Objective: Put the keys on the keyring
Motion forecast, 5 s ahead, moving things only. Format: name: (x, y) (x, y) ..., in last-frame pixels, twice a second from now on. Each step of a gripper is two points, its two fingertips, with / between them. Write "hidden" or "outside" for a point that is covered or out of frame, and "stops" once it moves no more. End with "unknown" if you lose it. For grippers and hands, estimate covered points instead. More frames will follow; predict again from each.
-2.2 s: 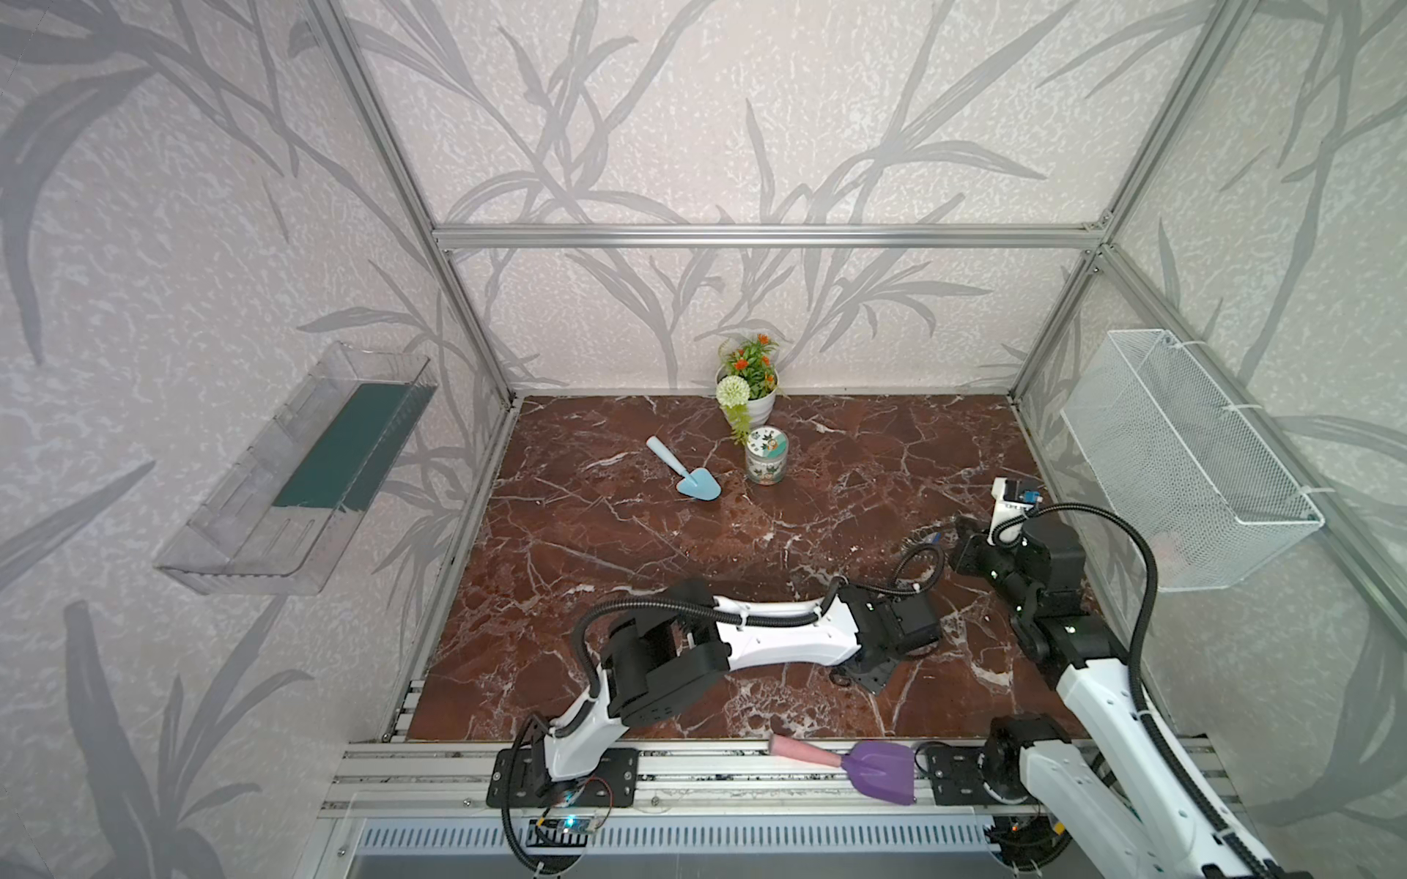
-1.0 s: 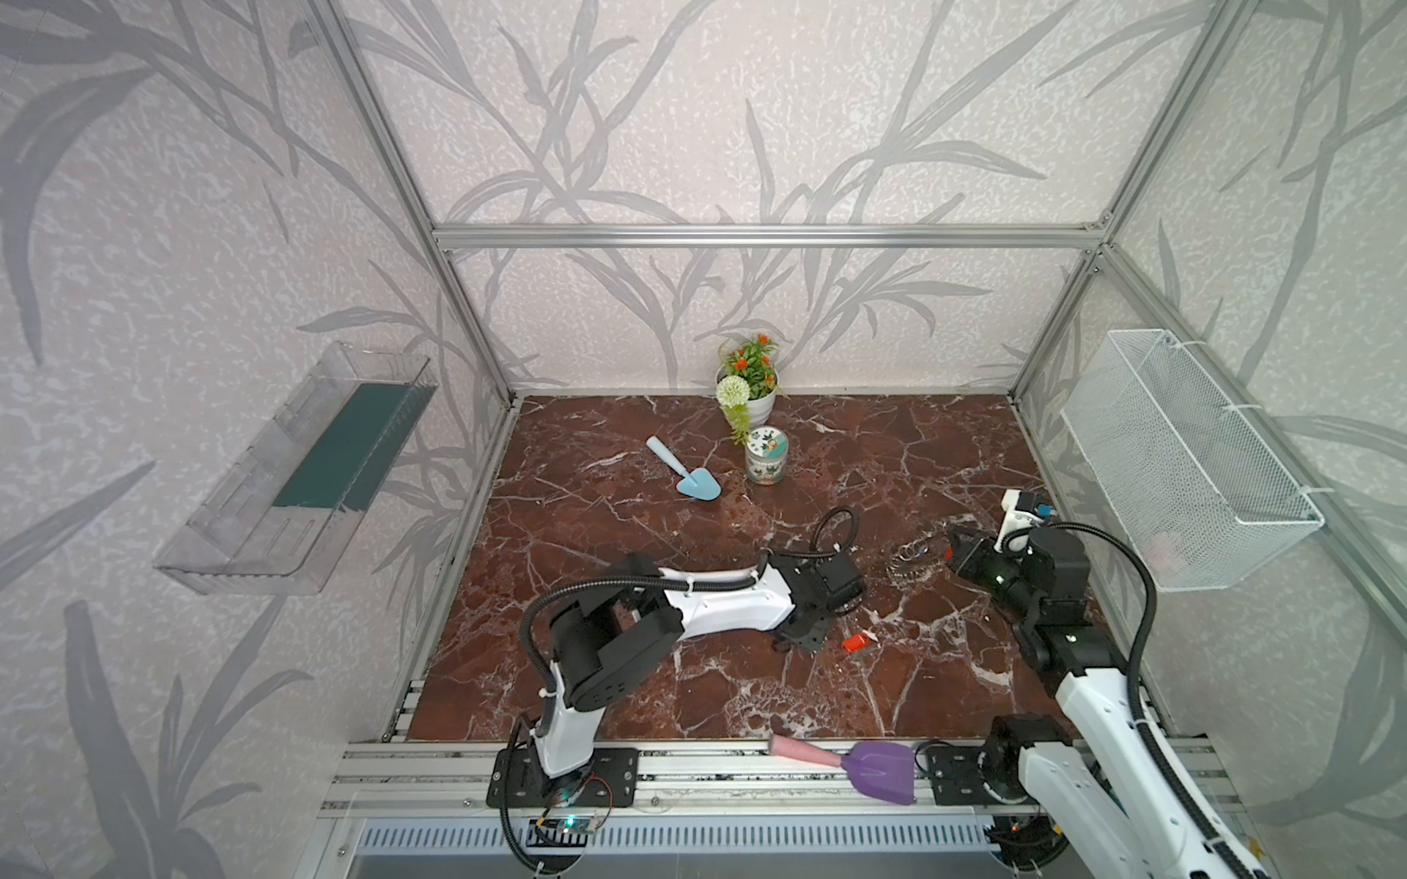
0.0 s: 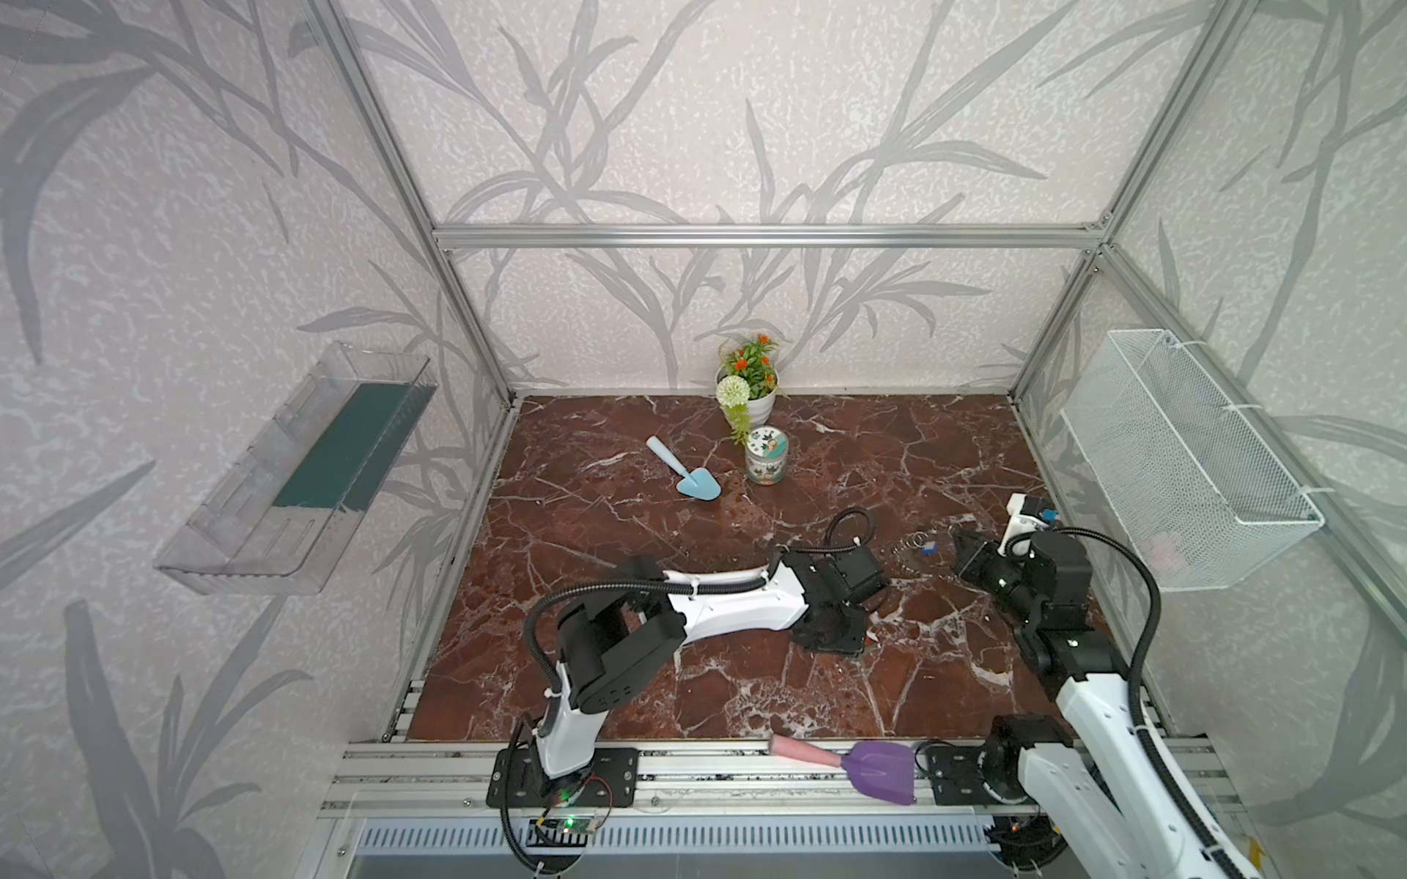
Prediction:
large metal keyring with tagged keys: (921, 554) (921, 547) (919, 543) (923, 554) (919, 560) (895, 578) (870, 594) (851, 609) (838, 598) stops
key with red tag: hidden hidden hidden hidden (822, 639) (791, 623) (762, 607) (741, 596) stops
left gripper: (849, 650)/(833, 648) (849, 648)/(833, 650) (846, 648)/(831, 653) (846, 650)/(831, 655) (809, 637)/(794, 639) (776, 614)/(762, 617) (748, 593)/(734, 594) (728, 582)/(719, 585) (725, 591)/(721, 602) (732, 590)/(727, 601) (739, 585)/(733, 595)
right gripper: (954, 534)/(952, 543) (952, 530)/(950, 538) (952, 527)/(950, 536) (952, 534)/(950, 543) (947, 536)/(945, 545) (919, 550)/(918, 558) (891, 565)/(892, 572) (868, 576)/(871, 582) stops

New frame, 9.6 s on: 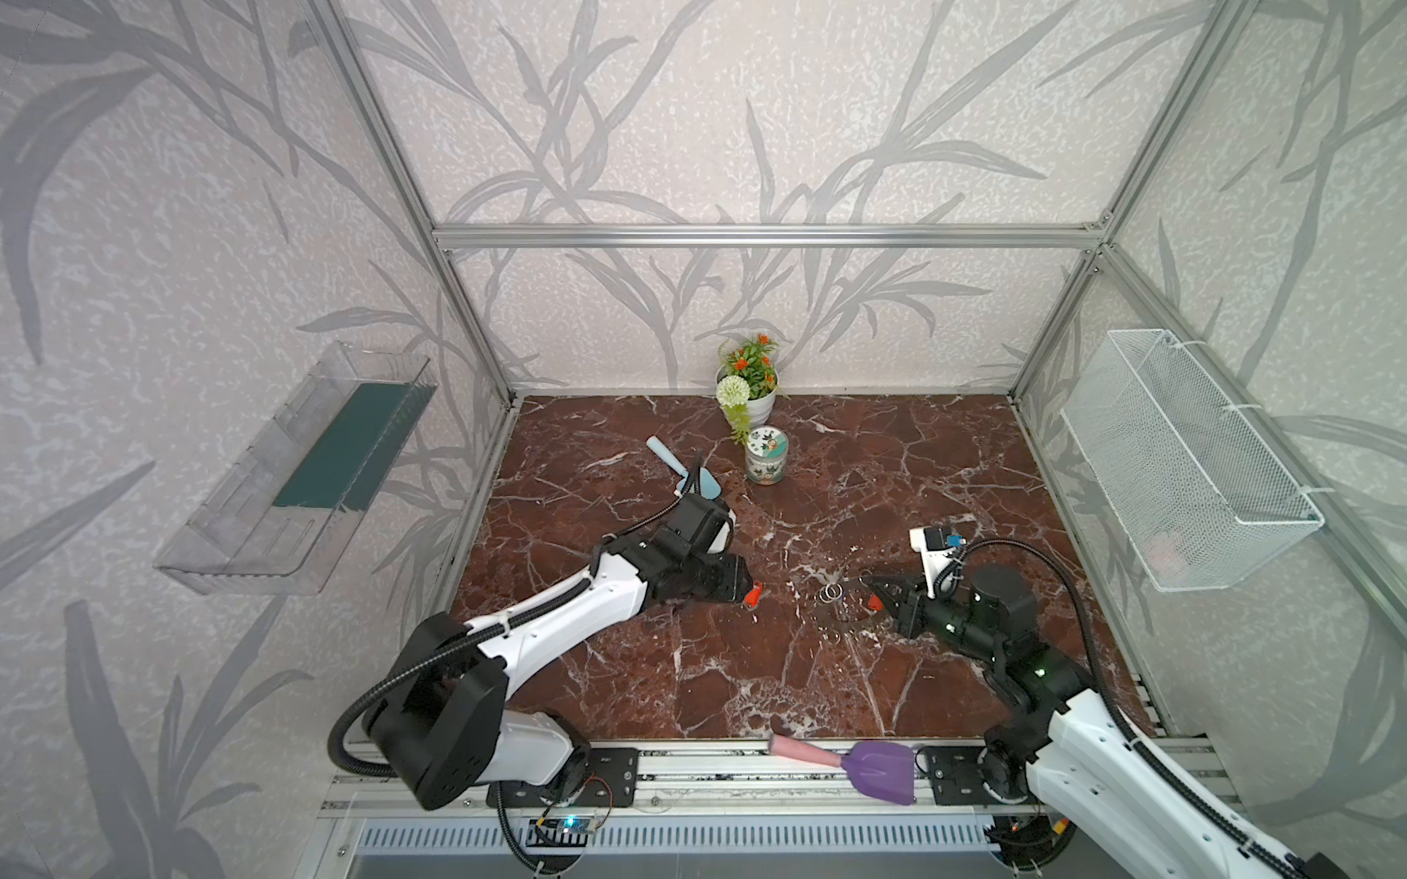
large metal keyring with tagged keys: (835, 600) (842, 613) (842, 618) (842, 620) (842, 620) (841, 616) (829, 591) (817, 584) (811, 588) (802, 600) (801, 602)
left gripper: (750, 587)/(745, 596) (747, 598)/(743, 607) (747, 595)/(743, 603) (747, 593)/(743, 602) (747, 593)/(743, 601) (742, 582)/(737, 589) (721, 552)/(719, 558) (736, 548)/(734, 554) (763, 550)/(760, 555) (790, 563)/(788, 567) (803, 566)/(801, 571)
right gripper: (862, 576)/(864, 582) (862, 582)/(864, 589) (859, 584)/(861, 591) (857, 585)/(860, 591) (857, 585)/(860, 591) (857, 584)/(859, 590) (855, 571)/(857, 578) (841, 563)/(843, 570) (828, 565)/(830, 572) stops

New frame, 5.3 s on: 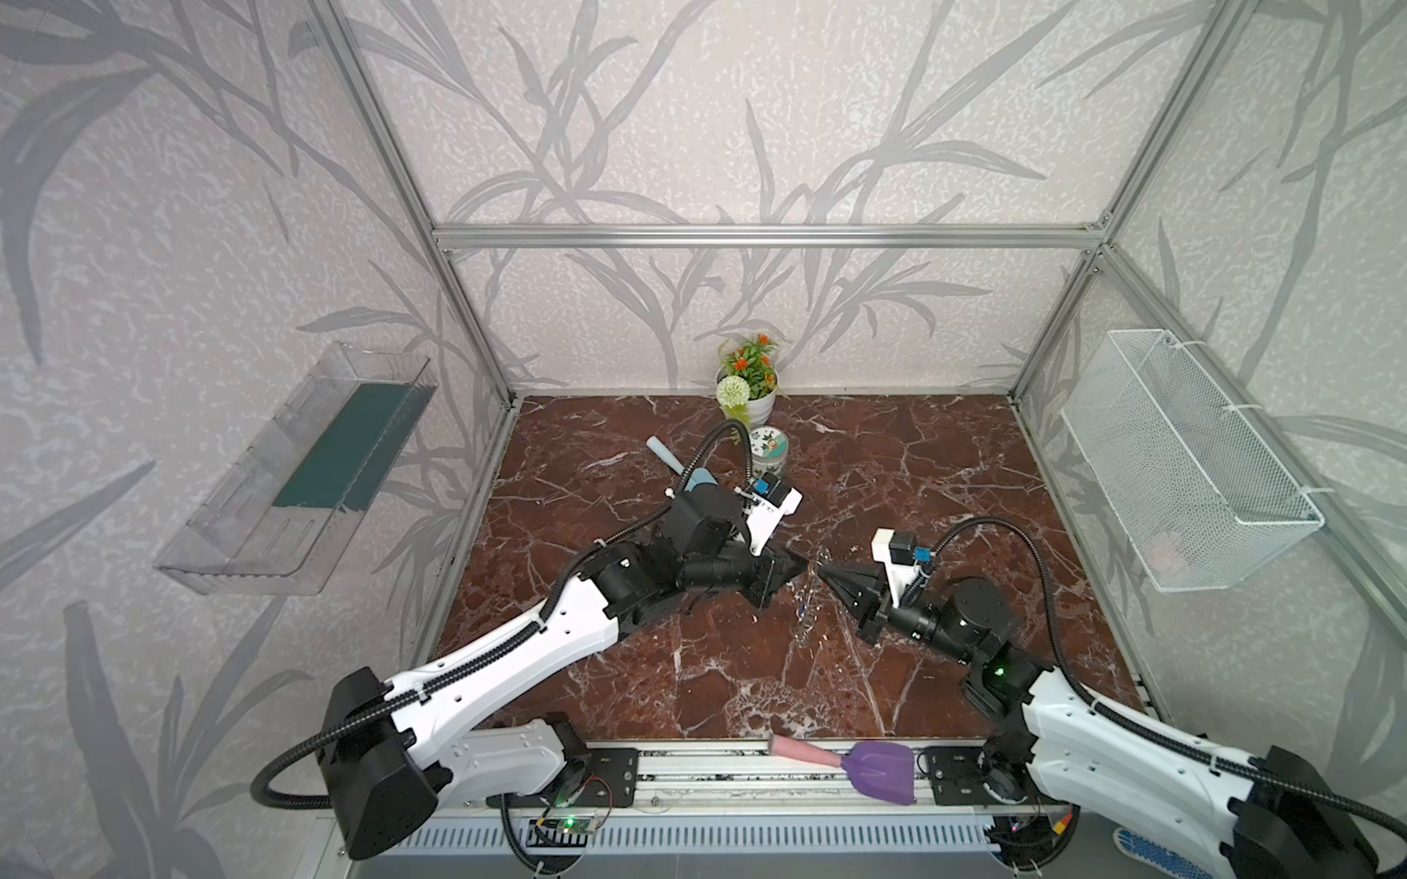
left gripper: (809, 560)/(807, 567) (810, 561)/(808, 568) (811, 562)/(809, 569) (811, 563)/(809, 569) (808, 566)/(805, 573) (805, 569)/(803, 575) (806, 571)/(804, 578) (783, 556)/(780, 563) (776, 547)/(774, 556) (789, 536)/(787, 554) (800, 542)/(799, 562)

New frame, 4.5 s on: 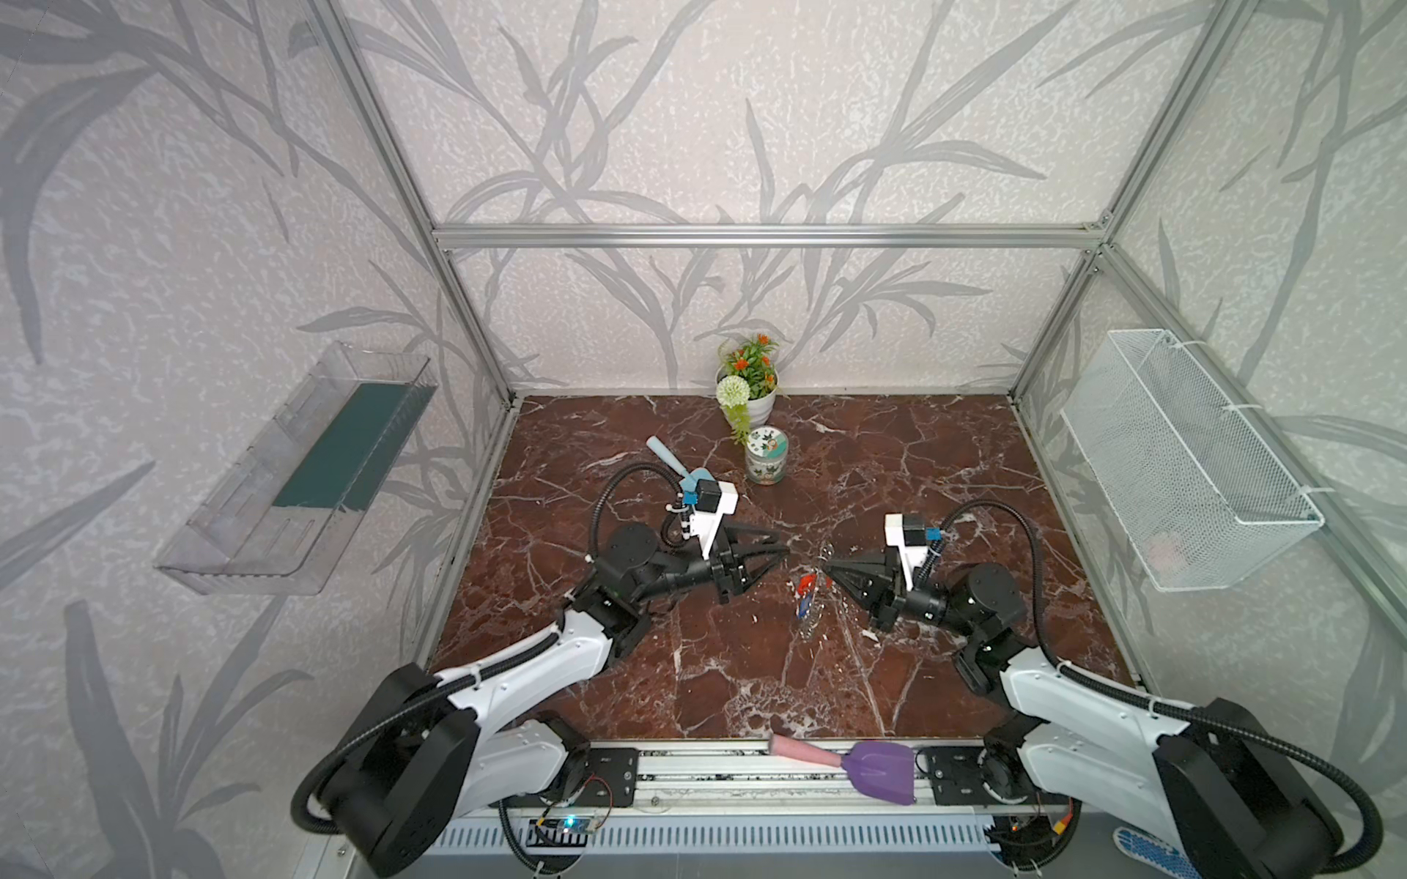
large metal keyring with tagged keys: (809, 596) (808, 597) (807, 597) (809, 596) (816, 596) (816, 598) (805, 603) (785, 609) (779, 601) (792, 596) (791, 592)
left gripper: (789, 536)/(787, 554) (800, 542)/(799, 562) (811, 549)/(810, 568) (818, 558)/(816, 563) (821, 558)/(818, 563) (817, 559)/(815, 563) (805, 560)/(802, 565) (797, 563)/(793, 569) (796, 546)/(792, 553) stops
right gripper: (820, 563)/(822, 569) (820, 561)/(822, 568) (820, 560)/(822, 566) (820, 558)/(822, 565) (823, 557)/(825, 566) (829, 554)/(830, 568) (840, 549)/(838, 570) (842, 543)/(840, 568) (824, 548)/(822, 568) (821, 553)/(818, 573) (817, 559)/(811, 577)

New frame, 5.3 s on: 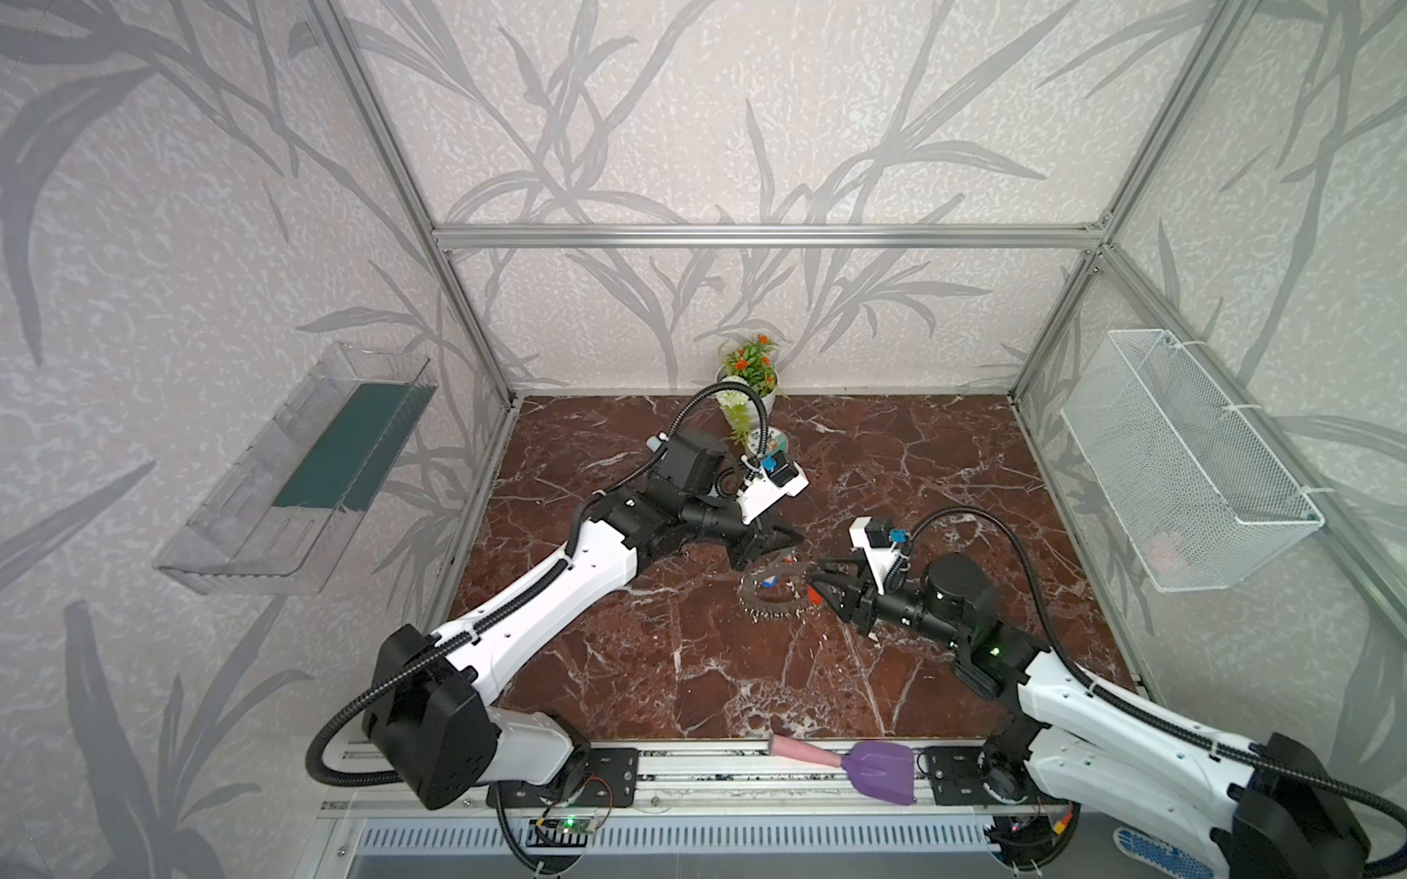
key with red tag: (809, 591) (794, 567) stops

